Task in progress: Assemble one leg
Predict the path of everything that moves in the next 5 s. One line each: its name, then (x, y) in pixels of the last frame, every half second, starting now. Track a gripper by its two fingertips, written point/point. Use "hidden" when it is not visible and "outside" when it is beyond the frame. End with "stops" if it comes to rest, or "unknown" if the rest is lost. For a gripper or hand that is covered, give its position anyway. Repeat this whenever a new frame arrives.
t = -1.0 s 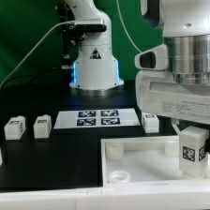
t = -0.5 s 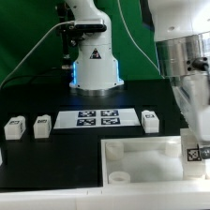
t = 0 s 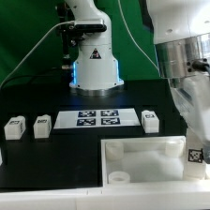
gripper: (202, 146)/(208, 157) (186, 146)/outside (184, 145)/outside (193, 145)/outside (196, 147)/(208, 153) (198, 147)/(208, 155) (183, 148)/outside (178, 150)/outside (190, 150)/outside (197, 149)/(208, 154) (199, 149)/(208, 157)

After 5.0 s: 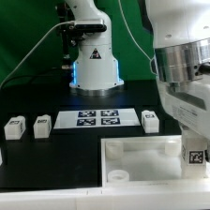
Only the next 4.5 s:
gripper: (199, 149)/(208, 157) (182, 149)/outside (173, 153)/outside (183, 152)/(208, 153) (188, 151)/(204, 156) (198, 151)/(201, 159) (197, 151)/(197, 160) (196, 145)/(199, 160) (205, 125)/outside (204, 126)/outside

